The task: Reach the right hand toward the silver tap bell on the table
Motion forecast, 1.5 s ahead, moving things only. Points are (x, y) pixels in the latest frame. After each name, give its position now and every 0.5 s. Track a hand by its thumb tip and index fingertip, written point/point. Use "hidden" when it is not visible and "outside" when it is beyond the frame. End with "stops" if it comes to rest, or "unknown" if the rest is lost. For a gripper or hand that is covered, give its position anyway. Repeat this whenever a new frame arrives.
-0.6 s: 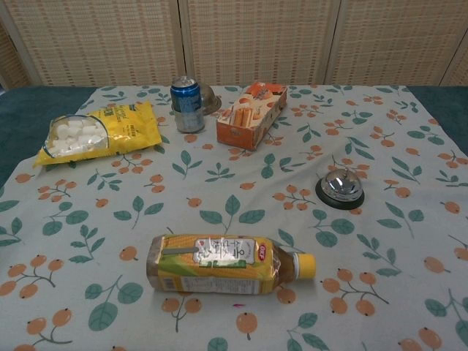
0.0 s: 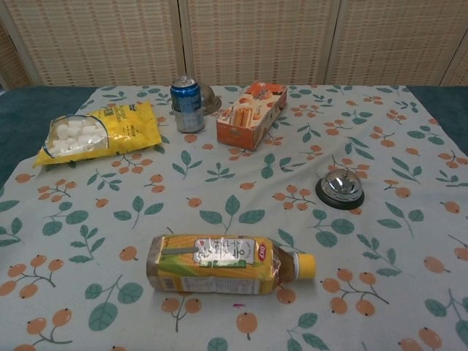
five-fingered robot hand: outside (424, 184)/(382, 132) (355, 182)/(321, 143) (327, 187)/(296, 160)

